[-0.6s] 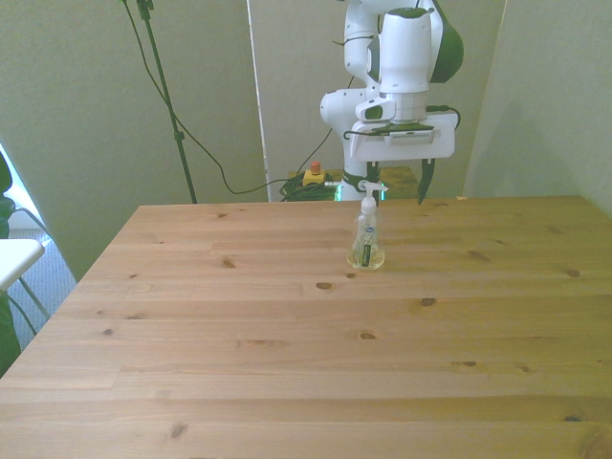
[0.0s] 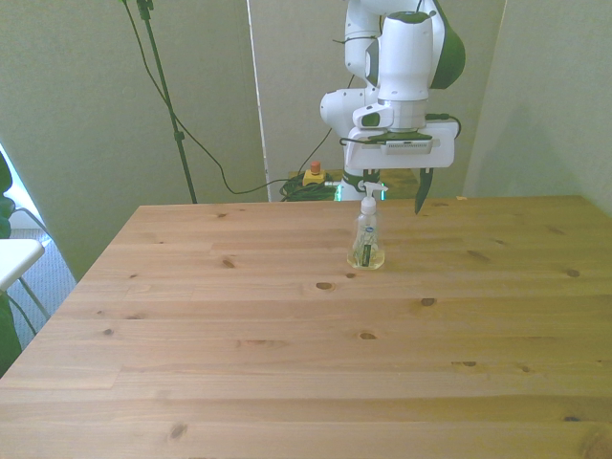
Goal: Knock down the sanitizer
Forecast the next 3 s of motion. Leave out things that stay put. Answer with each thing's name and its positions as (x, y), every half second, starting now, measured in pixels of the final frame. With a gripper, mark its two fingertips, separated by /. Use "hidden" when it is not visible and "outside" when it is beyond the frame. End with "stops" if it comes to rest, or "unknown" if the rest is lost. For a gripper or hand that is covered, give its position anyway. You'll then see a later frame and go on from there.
clear sanitizer pump bottle: (366, 234) (366, 234) (366, 251) (366, 273) (365, 302) stops
gripper: (373, 209)/(413, 208) (370, 210)/(400, 210) (371, 211)/(386, 211) (370, 219)/(370, 219) (362, 248)/(362, 248) (356, 276)/(356, 276) (359, 270)/(368, 271)

